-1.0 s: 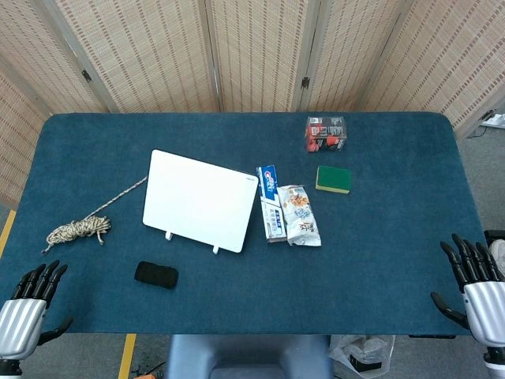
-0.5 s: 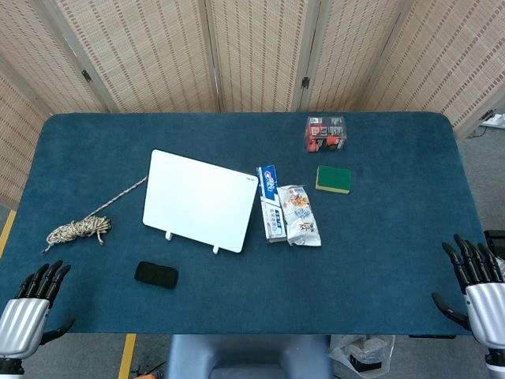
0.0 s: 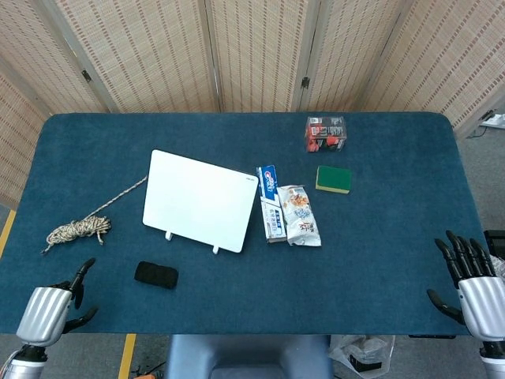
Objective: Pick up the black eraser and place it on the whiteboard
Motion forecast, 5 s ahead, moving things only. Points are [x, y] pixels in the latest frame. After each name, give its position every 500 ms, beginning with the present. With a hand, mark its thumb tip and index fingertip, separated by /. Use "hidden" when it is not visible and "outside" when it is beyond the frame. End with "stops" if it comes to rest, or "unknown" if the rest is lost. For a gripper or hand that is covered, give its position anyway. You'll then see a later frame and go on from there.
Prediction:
black eraser: [156, 275] [156, 275] [156, 275] [156, 275] [152, 273] [148, 257] [156, 220] [178, 198] [190, 197] stops
left robot hand: [96, 308]/[94, 259] [139, 302]/[142, 263] [155, 293]/[163, 261] [157, 291]/[163, 262] [154, 286]/[156, 262] [150, 269]/[151, 246] [159, 232]/[157, 211] [180, 209]/[177, 188] [192, 207]/[191, 186] [194, 205]/[196, 177] [187, 219]/[189, 181]
right robot hand: [428, 291]/[436, 239] [447, 292]/[465, 241] [452, 292]/[471, 241] [452, 292]/[472, 241] [453, 292]/[474, 242] [456, 293]/[479, 242] [461, 295]/[487, 245] [477, 299]/[503, 250] [477, 301]/[503, 253] stops

